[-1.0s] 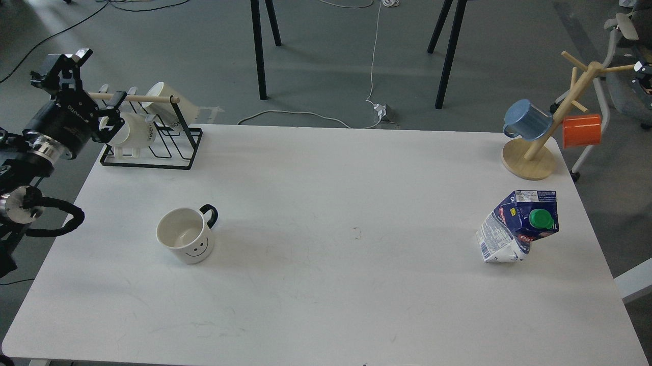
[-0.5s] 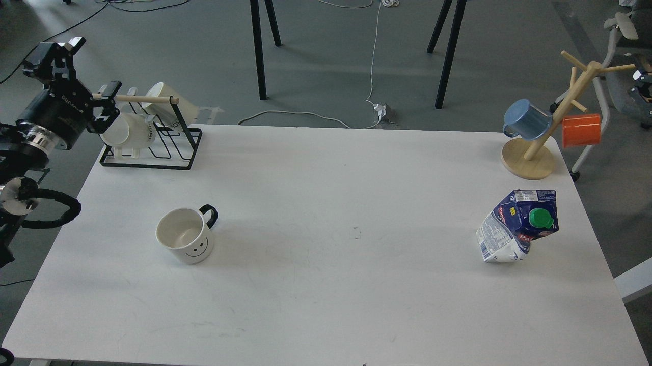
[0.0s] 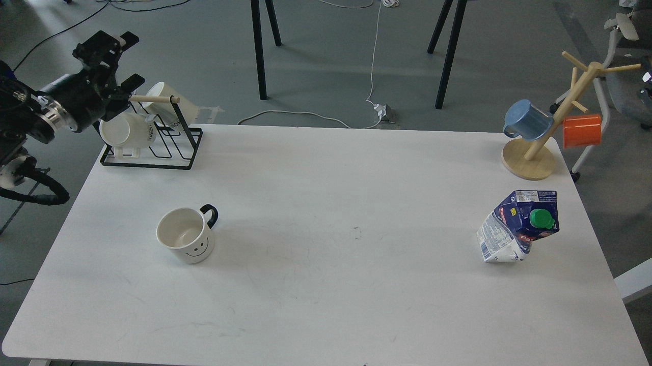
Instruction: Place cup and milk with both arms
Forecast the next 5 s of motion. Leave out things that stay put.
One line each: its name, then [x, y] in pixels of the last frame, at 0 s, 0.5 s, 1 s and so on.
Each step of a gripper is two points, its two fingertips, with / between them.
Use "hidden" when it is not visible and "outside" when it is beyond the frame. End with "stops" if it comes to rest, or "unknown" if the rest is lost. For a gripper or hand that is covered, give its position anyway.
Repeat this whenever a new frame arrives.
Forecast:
white smiley mug with black handle: [187, 235] [187, 235] [187, 235] [187, 235] [190, 235] [232, 216] [295, 223] [320, 245] stops
robot's left gripper: [144, 53]/[142, 88] [210, 144]/[180, 141] [171, 216]/[140, 205] [185, 223]/[157, 215] [178, 228]/[177, 228] [200, 212]/[199, 211] [302, 218]/[301, 218] [307, 227]/[298, 224] [319, 193]/[297, 200] [273, 163]/[265, 190] [271, 172]/[262, 198]
robot's right gripper: outside/[648, 57] outside outside outside outside outside outside outside outside [601, 273]/[553, 290] [554, 272]/[509, 286]

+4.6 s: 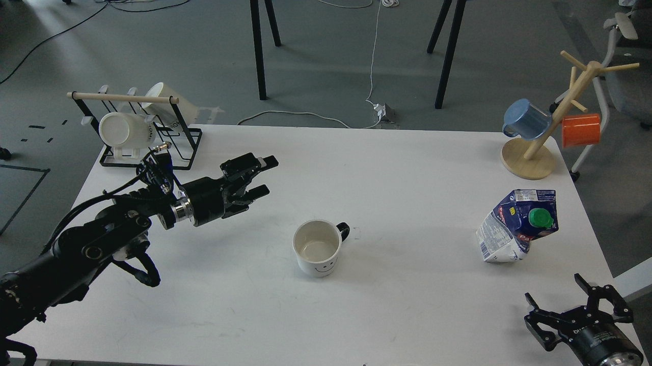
blue milk carton with green cap: [517, 226] [517, 226] [517, 226] [517, 225] [512, 224] [489, 222] [423, 223] [397, 236] [392, 239] stops
robot's left gripper: [273, 165]/[264, 192] [270, 172]/[261, 198] [264, 170]/[255, 197] [260, 173]/[250, 199] [253, 182]/[243, 208] stops
robot's right gripper: [575, 277]/[529, 294] [555, 266]/[510, 280] [551, 245]/[506, 259] [525, 239]/[483, 251] [511, 235]/[492, 240] [492, 230]/[477, 235] [430, 231]/[416, 238] [402, 243]/[388, 252] [397, 245]/[379, 257] [411, 247]/[373, 272] [465, 280]/[428, 312]

